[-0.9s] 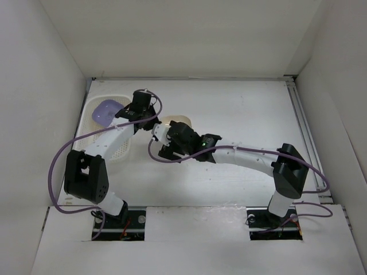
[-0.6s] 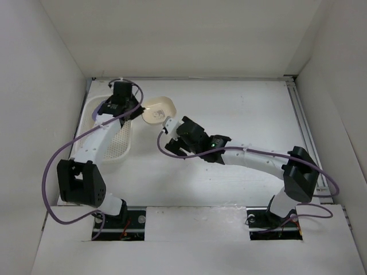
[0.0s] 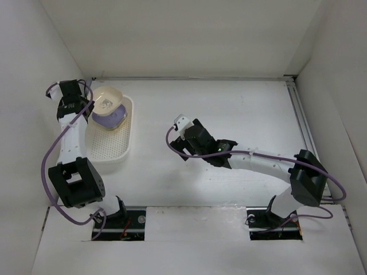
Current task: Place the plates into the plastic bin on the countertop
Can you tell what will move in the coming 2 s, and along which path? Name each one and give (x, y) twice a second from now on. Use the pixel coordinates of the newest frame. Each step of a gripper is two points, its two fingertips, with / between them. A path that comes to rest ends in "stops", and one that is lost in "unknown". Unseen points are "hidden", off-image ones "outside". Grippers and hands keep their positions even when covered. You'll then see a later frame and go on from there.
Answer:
beige square plate: (107, 100) (107, 110) (109, 113) stops
robot's left gripper: (88, 109)/(89, 108) (88, 115)/(89, 113) (87, 124)/(96, 106) (101, 115)/(118, 100) (88, 138)/(108, 125)
robot's right gripper: (181, 147)/(196, 133) (180, 148)/(195, 133) (180, 148)/(194, 133) (200, 132)/(221, 125) (258, 131)/(282, 130)

